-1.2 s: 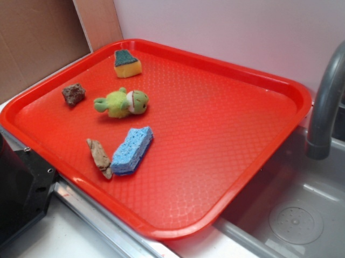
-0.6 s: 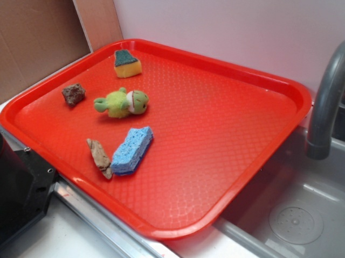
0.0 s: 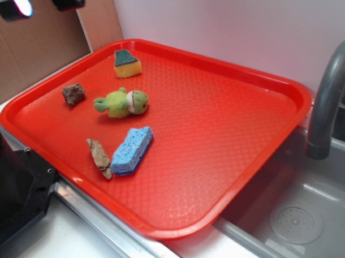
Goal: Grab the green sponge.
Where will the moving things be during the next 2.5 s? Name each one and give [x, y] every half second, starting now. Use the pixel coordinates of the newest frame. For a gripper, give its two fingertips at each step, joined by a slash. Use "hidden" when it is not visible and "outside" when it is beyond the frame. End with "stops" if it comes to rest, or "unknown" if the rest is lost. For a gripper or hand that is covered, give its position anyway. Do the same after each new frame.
green and yellow sponge: [127, 64] [127, 64] [127, 64] [120, 64] [103, 56] [74, 25]
robot's right gripper: [28, 17]/[71, 9] [75, 43]/[113, 33] [99, 62]/[133, 50] [107, 68]/[132, 60] [105, 61]/[121, 60] [83, 20]/[96, 21]

